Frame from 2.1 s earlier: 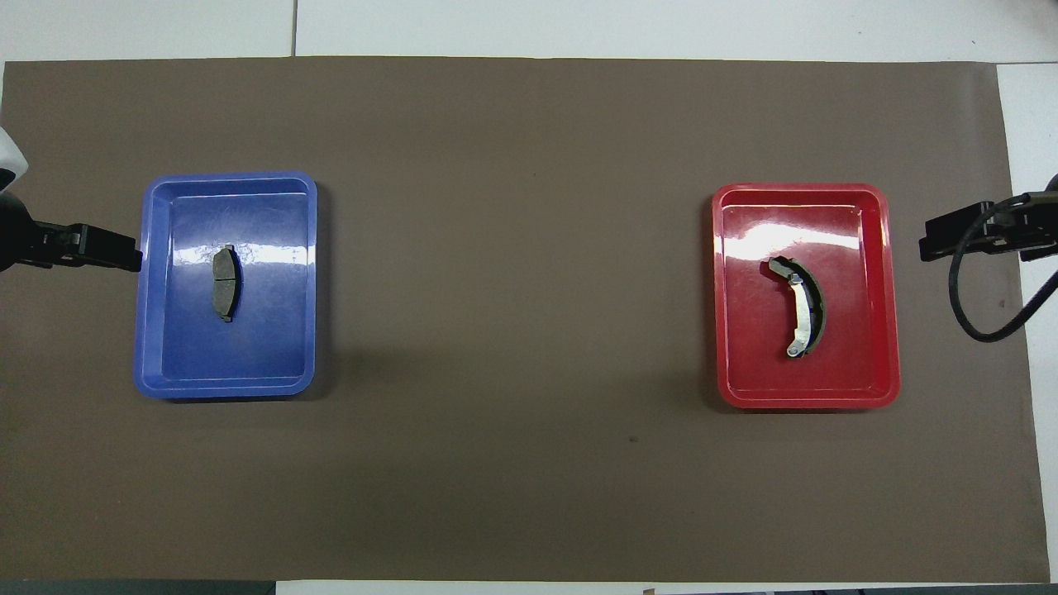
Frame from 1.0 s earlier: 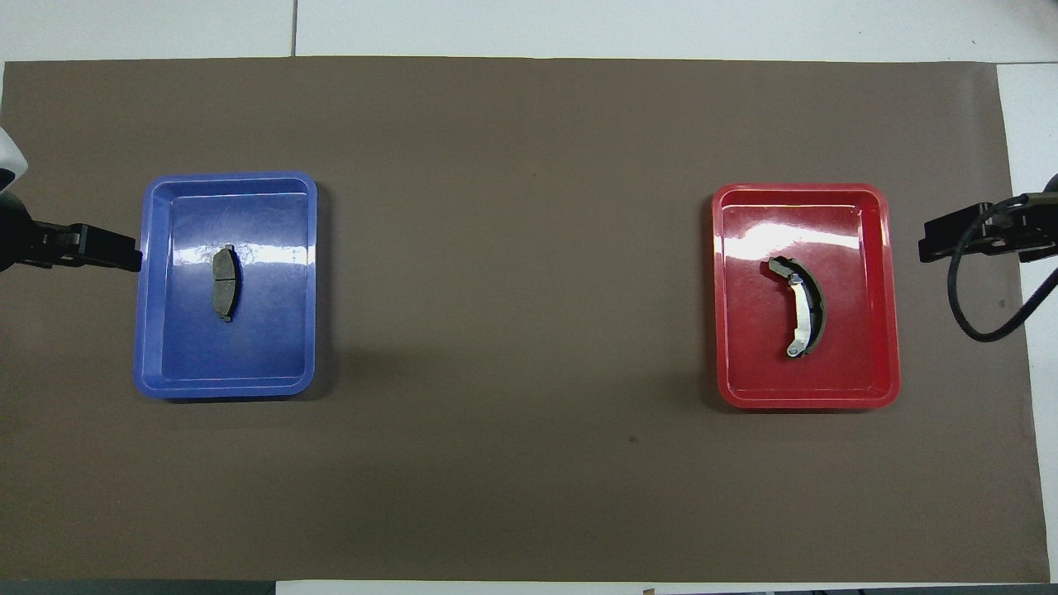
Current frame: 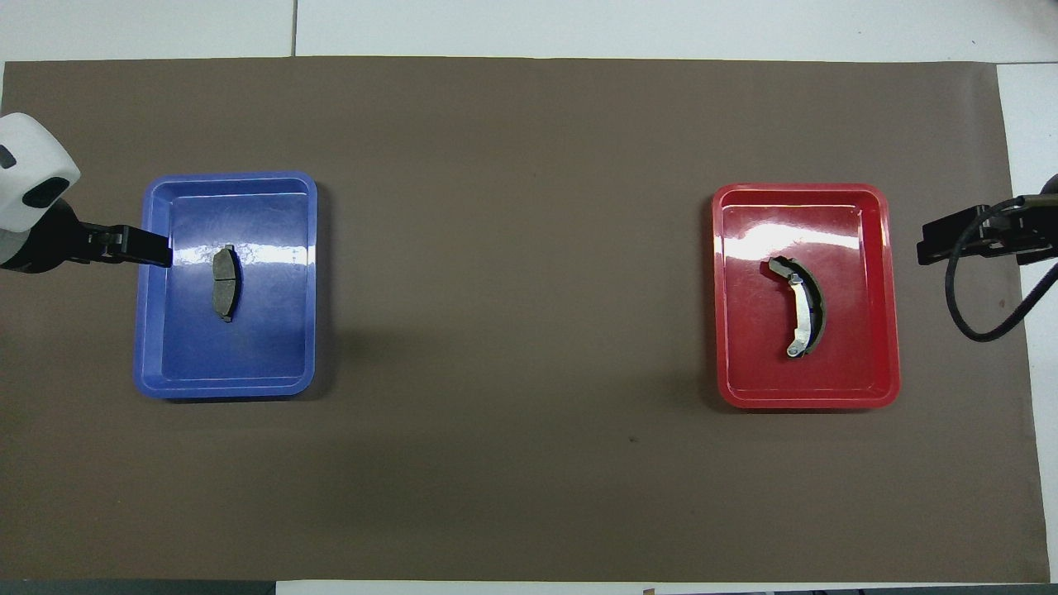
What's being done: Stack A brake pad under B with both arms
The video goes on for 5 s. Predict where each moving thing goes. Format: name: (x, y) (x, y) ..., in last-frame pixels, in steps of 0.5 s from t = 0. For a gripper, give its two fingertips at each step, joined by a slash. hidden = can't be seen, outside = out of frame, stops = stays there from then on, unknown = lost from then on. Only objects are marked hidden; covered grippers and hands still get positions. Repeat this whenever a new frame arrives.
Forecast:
small grey brake pad: (225, 284) (225, 284) (225, 284) (223, 285) (225, 281) (268, 253) (431, 288) (492, 302) stops
curved black and silver brake shoe: (800, 306) (800, 306) (800, 306) (800, 306) (800, 306) (800, 305) (801, 290) (804, 281) (797, 280) (737, 273) (613, 284)
robot's left gripper: (158, 253)/(80, 251) (219, 248)/(155, 247) (236, 258)/(178, 258) (243, 268)/(188, 269) (223, 266)/(199, 266) (273, 235)/(247, 233) (439, 268)/(413, 268) (508, 285)/(485, 287) (509, 283)/(478, 286) (430, 249)/(367, 254) (246, 240)/(176, 234)
robot's right gripper: (1021, 251)/(927, 252) (1020, 251)/(927, 251) (922, 270)/(847, 271) (848, 290)/(788, 298) (835, 298)/(779, 307) (825, 305)/(781, 312) (818, 286)/(792, 289) (823, 277)/(796, 279) (812, 279)/(785, 281) (775, 264)/(746, 265) (631, 291)/(603, 287)

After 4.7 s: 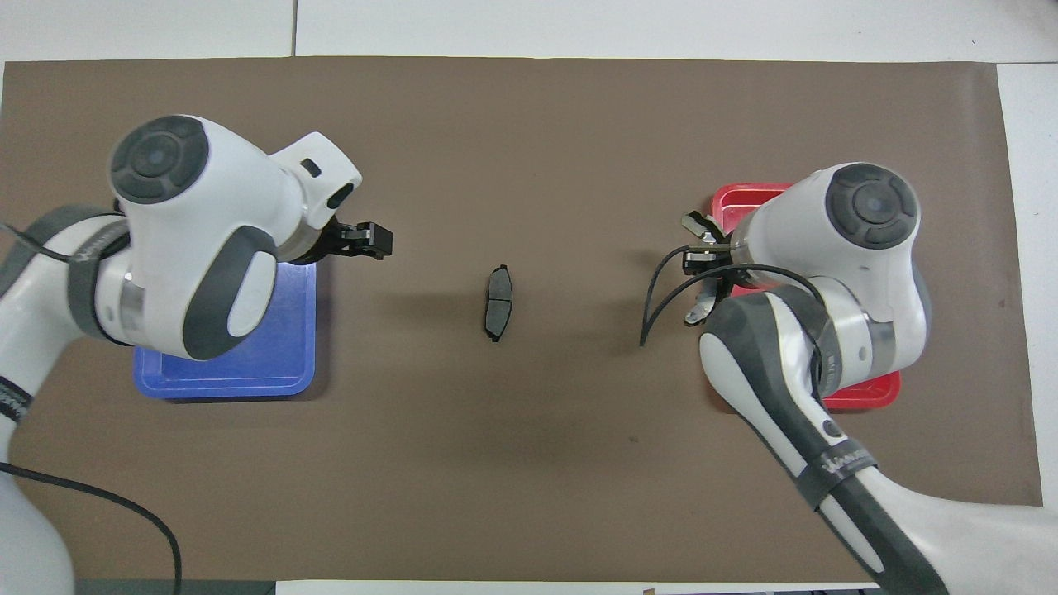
curved black and silver brake shoe: (712, 269) (569, 291) hidden hidden hidden hidden hidden hidden (501, 302) stops
robot's left gripper: (367, 245)/(301, 245) (201, 242)/(128, 234) (115, 262)/(33, 250) (88, 274)/(1, 261) stops
robot's right gripper: (726, 272)/(697, 270) (584, 296)/(556, 292) (535, 295)/(508, 289) (535, 301)/(508, 298) (534, 300)/(507, 298) (528, 302)/(502, 300) (527, 302)/(501, 300) (530, 302)/(497, 300) (553, 293)/(493, 289) (730, 202)/(658, 193) (893, 200)/(807, 192)

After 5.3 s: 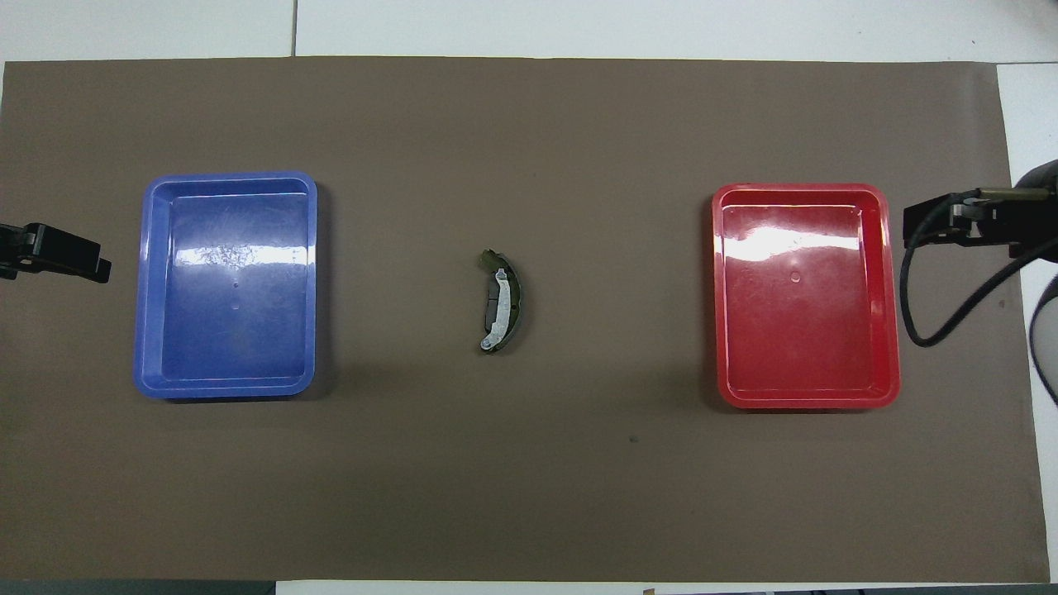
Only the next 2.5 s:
robot's right gripper: (1003, 239)/(905, 231) (1027, 254)/(927, 247) (1029, 262)/(933, 250) (1036, 267)/(938, 257) stops

